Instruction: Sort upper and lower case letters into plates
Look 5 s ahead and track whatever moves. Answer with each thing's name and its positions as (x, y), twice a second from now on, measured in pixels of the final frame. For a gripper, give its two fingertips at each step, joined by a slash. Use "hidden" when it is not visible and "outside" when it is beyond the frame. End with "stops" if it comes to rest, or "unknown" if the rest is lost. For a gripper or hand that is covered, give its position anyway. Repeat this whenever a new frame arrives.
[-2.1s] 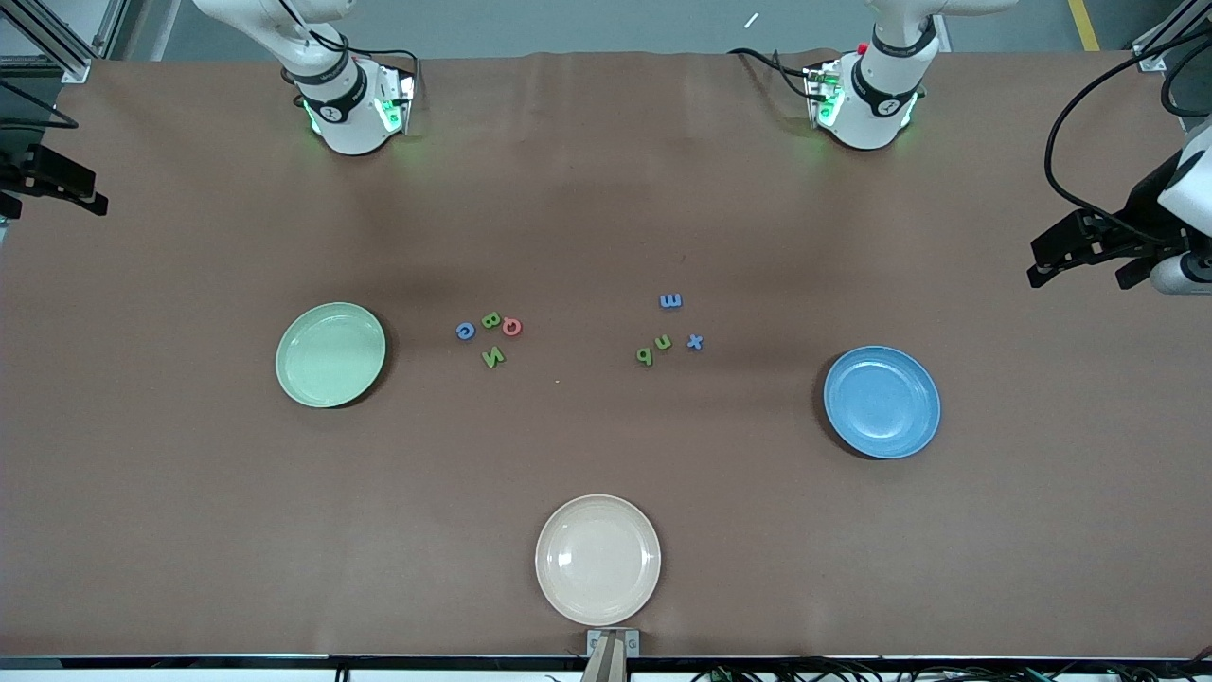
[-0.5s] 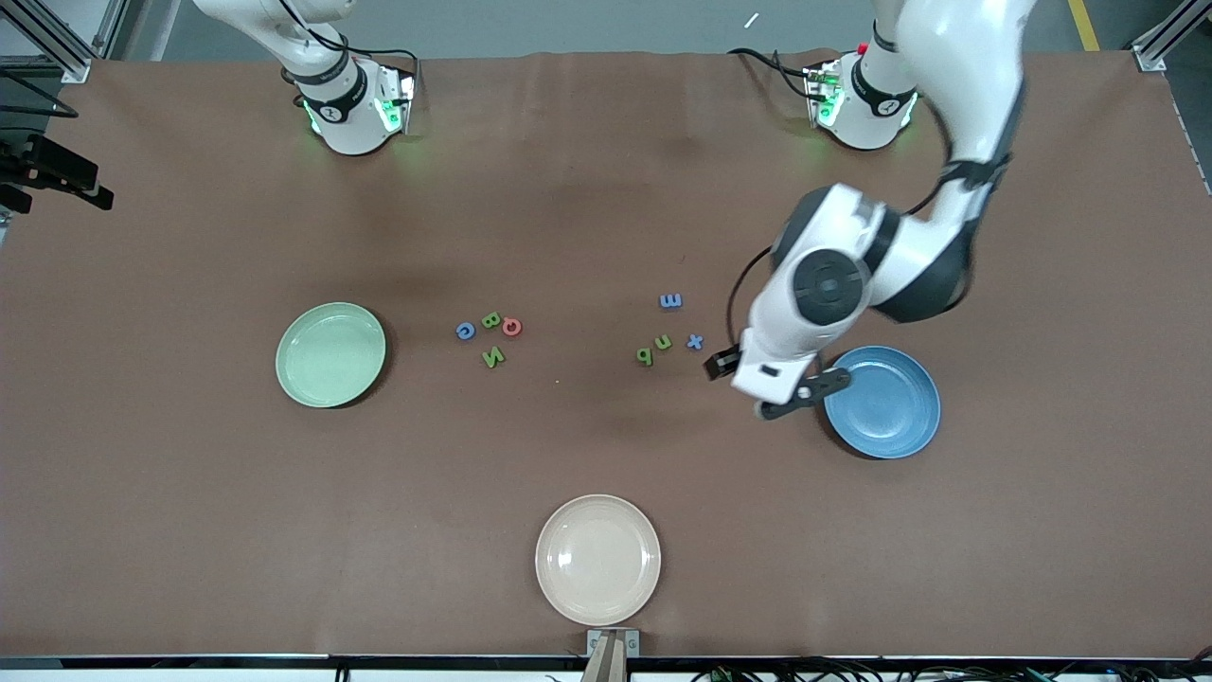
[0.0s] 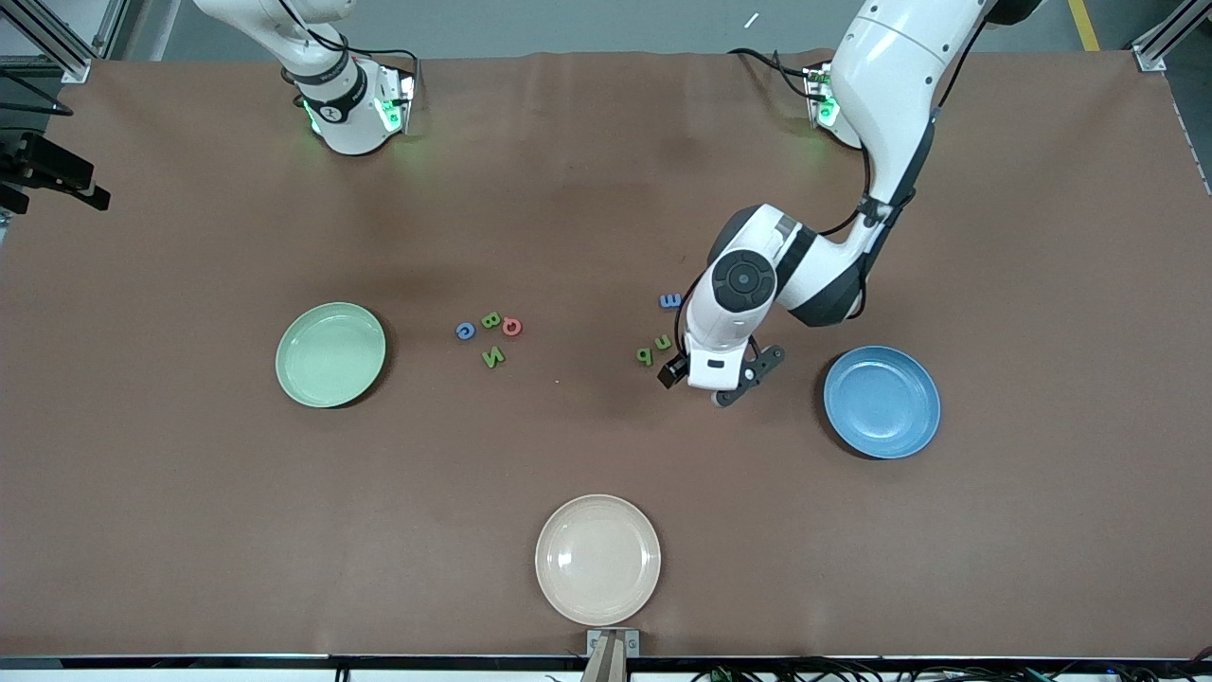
robot's left gripper: (674, 379)/(712, 347) (682, 362)/(717, 332) (685, 358)/(712, 331) (686, 354)/(705, 334) (684, 347)/(695, 335) (689, 350)/(698, 340) (747, 356)/(757, 346) (855, 366)/(868, 359) (888, 378)/(901, 373) (887, 384)/(900, 379) (859, 386)/(903, 371)
robot's right gripper: (32, 208)/(107, 205) (46, 236)/(119, 233) (134, 310)/(195, 308) (308, 346)/(366, 342) (423, 369)/(475, 364) (439, 369)/(484, 364) (463, 363)/(504, 359) (478, 359)/(517, 353) (479, 353)/(516, 346) (484, 358)/(513, 352) (482, 363)/(499, 359)

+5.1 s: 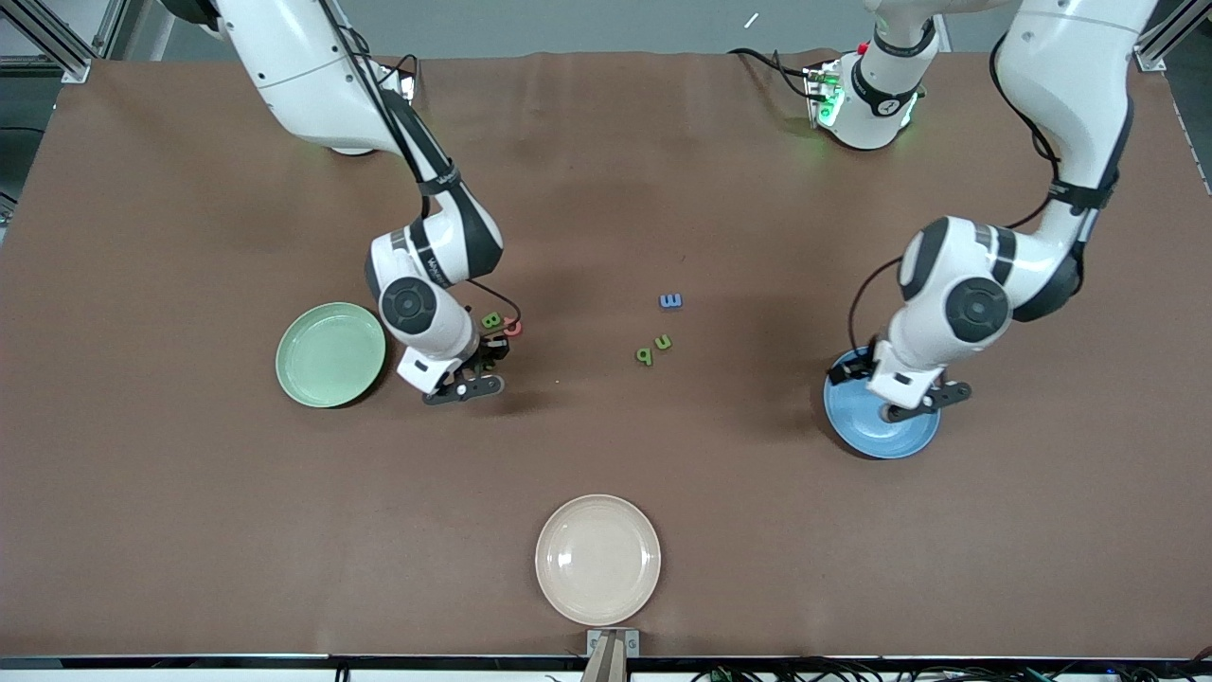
robot's left gripper: (840, 380)/(888, 363) (728, 356)/(777, 338) (644, 344)/(691, 329) (648, 356)/(690, 343) (653, 353)/(688, 343) (654, 350)/(687, 341) (653, 348)/(685, 338) (656, 345)/(678, 339) (660, 343)/(673, 339) (697, 370)/(711, 366) (823, 386)/(837, 384)
robot's right gripper: (475, 364)/(491, 361) (375, 365)/(393, 360) (323, 352)/(338, 346) (304, 343)/(319, 337) (299, 345)/(328, 332) (311, 340)/(355, 327) (368, 329)/(416, 336) (365, 325)/(411, 349) (387, 327)/(431, 350) (429, 324)/(473, 340) (433, 318)/(474, 333)

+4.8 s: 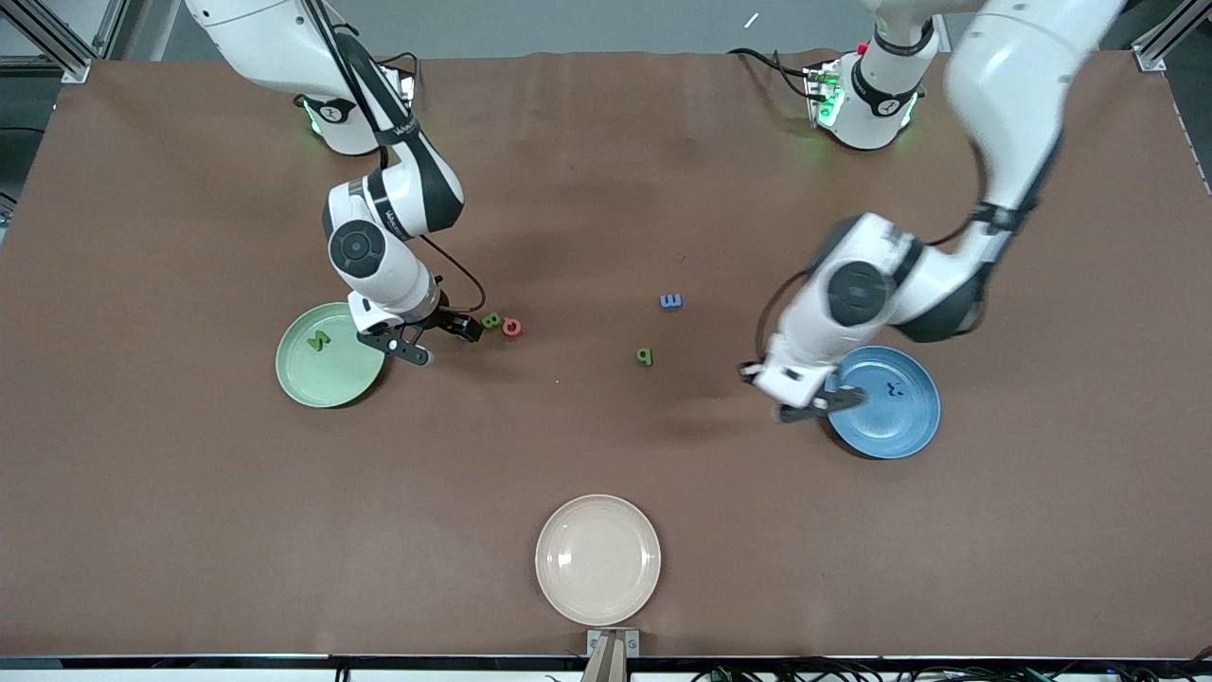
blue letter G: hidden (466, 332) (466, 332) (466, 332) (466, 332) (456, 341) hidden hidden hidden hidden (354, 337)
robot's left gripper: (757, 381)/(771, 378) (854, 387)/(868, 385) (848, 398)/(862, 397) (846, 401)/(865, 400) (772, 386)/(823, 381) (653, 363)/(704, 356) (622, 360)/(669, 354) (624, 360)/(656, 355) (628, 359)/(646, 356) (630, 359)/(644, 356) (672, 374)/(686, 370)
robot's right gripper: (429, 321)/(472, 337) (436, 319)/(476, 333) (441, 324)/(477, 337) (450, 324)/(482, 335) (460, 327)/(478, 333) (448, 336)/(464, 341) (392, 347)/(409, 352) (330, 343)/(347, 345) (340, 334)/(357, 336) (343, 332)/(360, 334) (328, 335)/(363, 340)

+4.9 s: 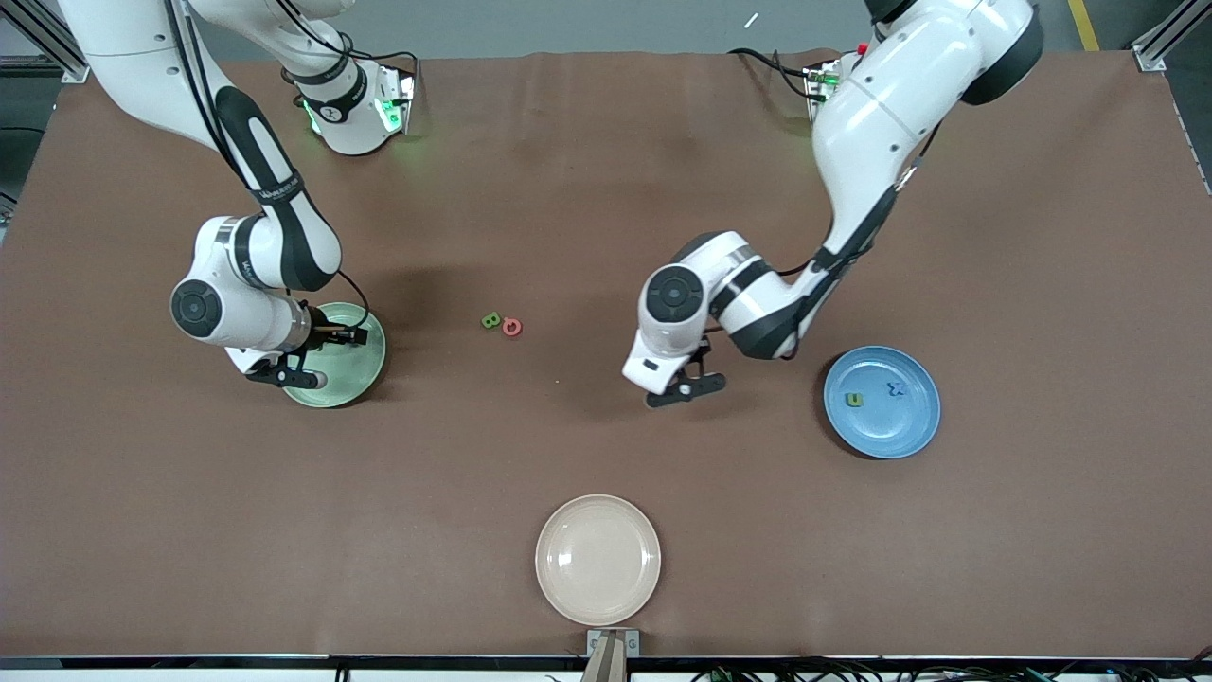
robot's left gripper: (660, 369)/(674, 366) (749, 376)/(763, 371) (853, 373)/(868, 370) (872, 378)/(887, 375) (867, 378)/(882, 376) (845, 374)/(891, 370) (738, 341)/(790, 336) (653, 315)/(703, 307) (644, 321)/(688, 311) (655, 311)/(688, 303) (655, 310)/(684, 302)
robot's right gripper: (333, 335)/(363, 339) (320, 333)/(367, 343) (378, 323)/(421, 344) (416, 323)/(451, 357) (449, 317)/(477, 356) (466, 314)/(493, 352) (469, 311)/(497, 346) (476, 307)/(501, 336) (487, 315)/(500, 330) (490, 315)/(499, 325) (473, 335)/(483, 345)

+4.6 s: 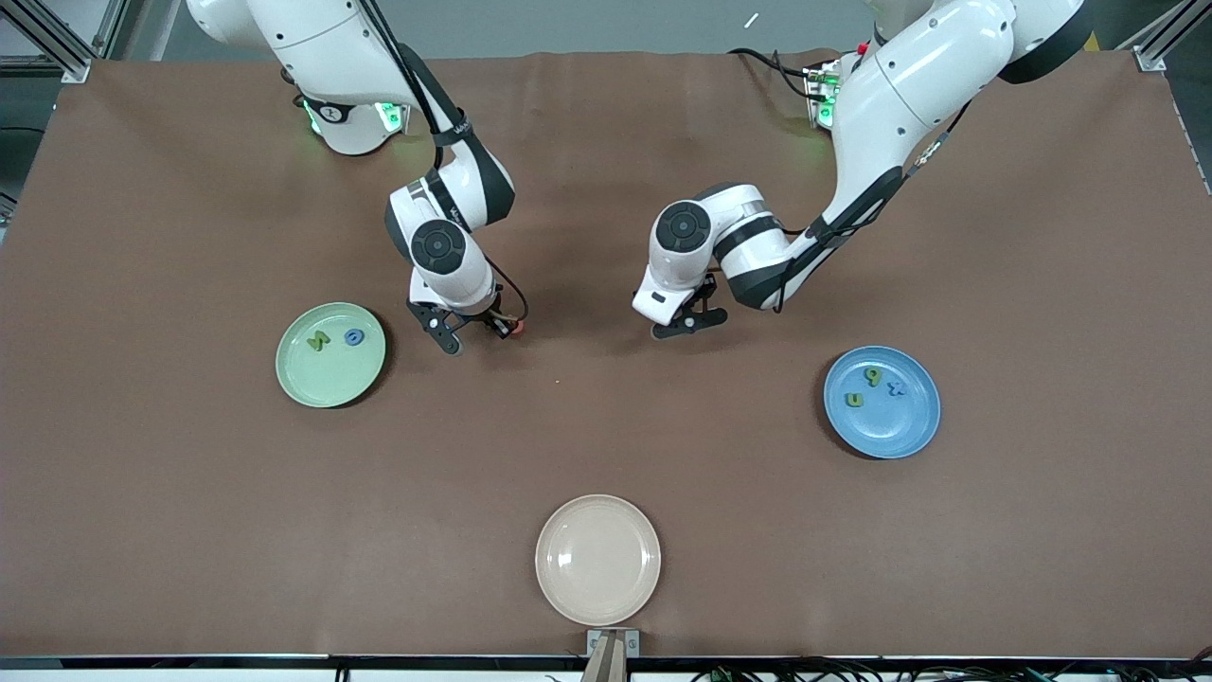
robot's left gripper: (655, 311)/(688, 303) (654, 309)/(682, 301) (657, 305)/(676, 300) (674, 320)/(693, 314) (789, 384)/(811, 378) (858, 417)/(880, 413) (870, 428)/(892, 428) (867, 426)/(891, 426) (865, 432)/(917, 432) (876, 430)/(929, 430) (857, 417)/(908, 418)
robot's right gripper: (490, 316)/(499, 326) (461, 342)/(471, 351) (379, 350)/(392, 357) (330, 350)/(343, 355) (315, 362)/(328, 366) (312, 362)/(324, 366) (311, 361)/(324, 366) (311, 361)/(324, 365) (296, 353)/(334, 368) (320, 341)/(362, 362) (415, 322)/(459, 341)

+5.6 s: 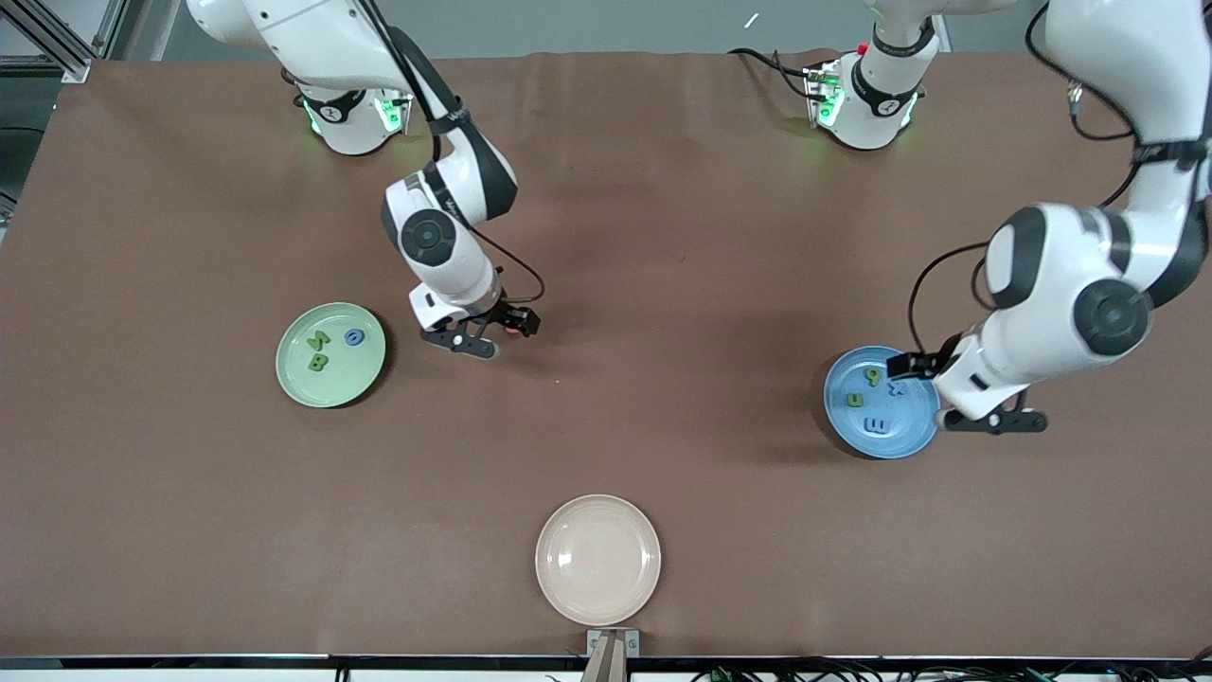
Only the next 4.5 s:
robot's left gripper: (894, 378)/(951, 378) (973, 322)/(1042, 319) (1030, 306)/(1105, 301) (1050, 289)/(1129, 283) (1049, 288)/(1128, 283) (1048, 288)/(1127, 283) (1046, 288)/(1126, 283) (1059, 286)/(1142, 282) stops
robot's right gripper: (482, 320)/(526, 332) (498, 322)/(541, 332) (502, 323)/(538, 331) (504, 324)/(534, 330) (512, 325)/(530, 329) (501, 329)/(519, 333) (437, 334)/(455, 337) (351, 351)/(370, 352) (318, 363)/(336, 363) (331, 369)/(349, 370)

